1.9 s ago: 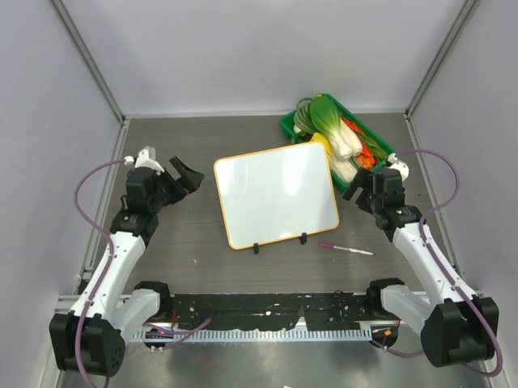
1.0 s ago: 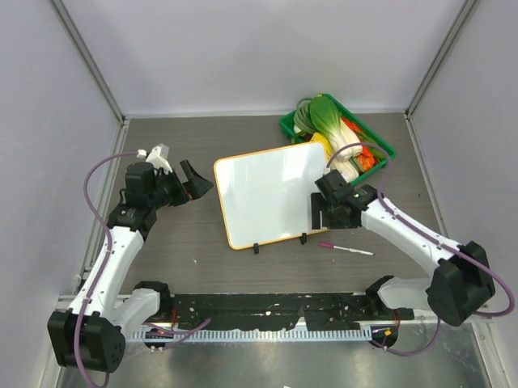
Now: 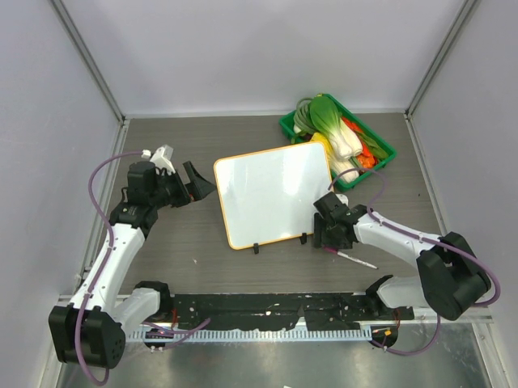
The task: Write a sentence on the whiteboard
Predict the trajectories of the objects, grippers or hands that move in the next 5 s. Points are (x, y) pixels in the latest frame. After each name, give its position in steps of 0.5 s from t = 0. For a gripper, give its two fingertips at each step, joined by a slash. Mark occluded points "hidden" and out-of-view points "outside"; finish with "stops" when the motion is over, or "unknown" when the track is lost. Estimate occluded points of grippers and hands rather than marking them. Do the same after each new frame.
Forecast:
white marker with magenta cap: (350, 258) (350, 261) (350, 263) (350, 264) (350, 264) (344, 267) (340, 268) (334, 266) (326, 259) (311, 211) (303, 184)
robot's left gripper: (194, 193)/(215, 186) (202, 195)/(222, 190) (237, 221)/(258, 227) (291, 270)/(293, 272) (330, 272)/(330, 273) (326, 253)/(326, 253) (324, 248)/(325, 248) (303, 233)/(321, 245) (275, 218)/(296, 235) (279, 221)/(302, 237) (282, 210)/(304, 220)
robot's right gripper: (318, 247)/(337, 248) (315, 251)/(334, 251) (316, 255)/(336, 255) (314, 239)/(336, 242) (332, 244)/(350, 252) (332, 250)/(350, 258) (331, 255)/(347, 262) (331, 262)/(335, 263) (329, 259)/(329, 259) (313, 204)/(313, 205) (300, 184)/(301, 184)

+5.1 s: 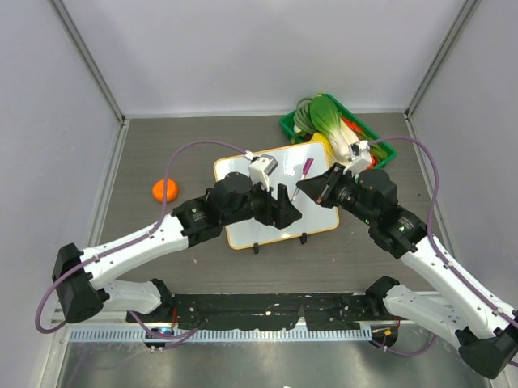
white marker with magenta cap: (301, 180) (301, 181) (280, 175) (271, 170) (288, 177) (288, 179) (289, 180) (289, 182) (294, 182) (304, 178) (301, 173)
robot's left gripper: (283, 207)/(302, 215) (292, 212)/(296, 214) (275, 206)/(276, 207) (262, 201)/(263, 202) (275, 207)/(275, 207) (274, 208)/(275, 208) (274, 209)/(275, 210) (274, 212)/(275, 213) (251, 206)/(270, 219) (220, 217)/(243, 218) (220, 225)/(242, 224)
robot's right gripper: (300, 184)/(300, 184) (300, 183)/(300, 183) (286, 180)/(303, 183) (283, 179)/(285, 179) (272, 190)/(273, 187) (272, 193)/(274, 191) (275, 193)/(276, 192) (276, 192)/(276, 192) (283, 192)/(284, 192) (298, 184)/(300, 184) (294, 177)/(296, 177)

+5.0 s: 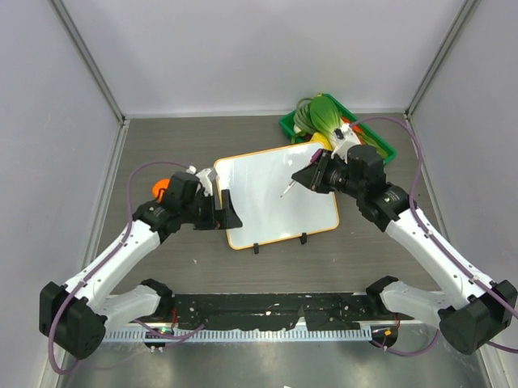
yellow-framed whiteboard: (276, 195) (276, 195) (277, 195) (277, 194) (278, 197) (281, 205) stops
white marker with magenta cap: (301, 173) (298, 172) (304, 165) (301, 169) (299, 171) (299, 170) (302, 171) (304, 173) (307, 176) (308, 176) (294, 182)
robot's left gripper: (220, 225)/(242, 224) (234, 261)/(259, 266) (247, 250)/(264, 251) (253, 247)/(254, 247) (256, 254)/(258, 254) (257, 264)/(269, 263) (248, 271)/(277, 277) (249, 245)/(277, 251) (206, 192)/(232, 189) (208, 215)/(224, 205) (213, 207)/(227, 199)
robot's right gripper: (295, 177)/(296, 177) (292, 175)/(293, 175) (297, 168)/(298, 168) (293, 175)/(295, 175) (293, 174)/(294, 174) (292, 173)/(294, 173) (295, 173)/(297, 173) (297, 176)/(298, 176) (300, 178)/(302, 178) (300, 179)/(302, 179) (287, 185)/(289, 184)

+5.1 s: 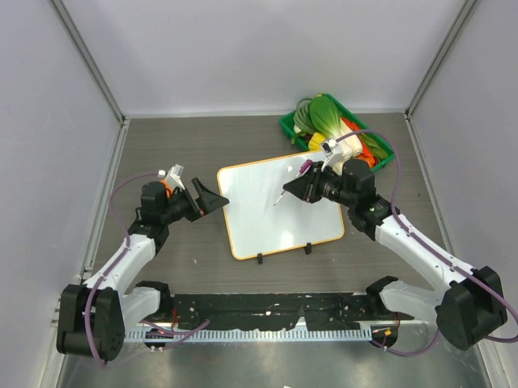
white marker with magenta cap: (293, 183) (292, 180) (282, 174) (272, 167) (271, 158) (270, 156) (267, 158) (263, 163) (265, 169) (269, 167) (273, 164)
robot's left gripper: (213, 207)/(227, 199) (215, 208)/(228, 200) (230, 209)/(239, 206) (240, 209)/(241, 209) stops
robot's right gripper: (286, 186)/(288, 185) (285, 184)/(286, 184) (275, 177)/(276, 177) (264, 171)/(266, 171) (263, 159)/(265, 159) (264, 157)/(266, 157) (261, 160)/(263, 160) (256, 166)/(258, 165) (259, 172)/(262, 172) (262, 173)/(264, 172) (268, 168)/(270, 167)

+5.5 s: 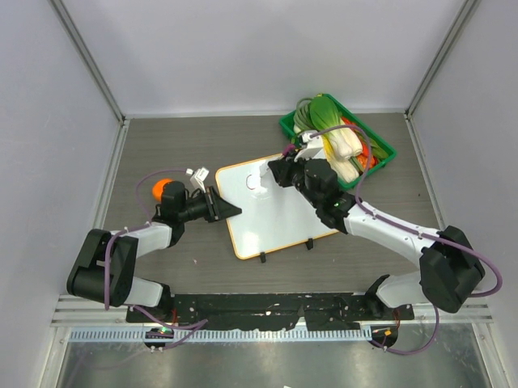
robot's right gripper: (271, 163)/(273, 163) (268, 166)/(270, 166) (267, 172)/(269, 172) (271, 172)/(273, 172) (270, 165)/(272, 165) (274, 169)/(277, 168) (276, 163)/(278, 163) (275, 166)/(277, 165) (276, 171)/(278, 171) (278, 171)/(281, 171) (281, 163)/(283, 163)

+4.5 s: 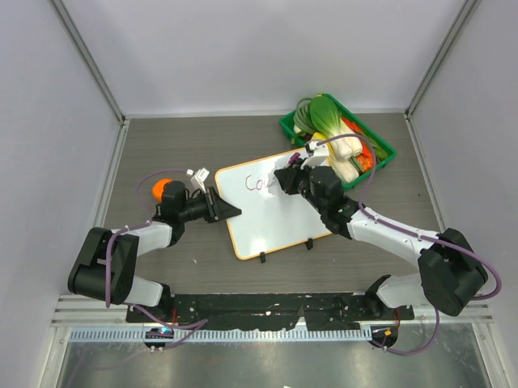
white marker with magenta cap: (282, 170) (286, 162) (285, 166) (287, 167) (288, 159) (287, 161) (291, 170) (290, 165) (290, 161) stops
robot's right gripper: (278, 171)/(280, 171) (281, 162)/(283, 162) (281, 170)/(283, 170) (282, 169)/(284, 169) (283, 161)/(285, 160) (283, 163)/(285, 163) (285, 172)/(287, 172) (284, 168)/(287, 168) (286, 161)/(289, 161) (287, 161)/(289, 161) (290, 159)/(293, 159)

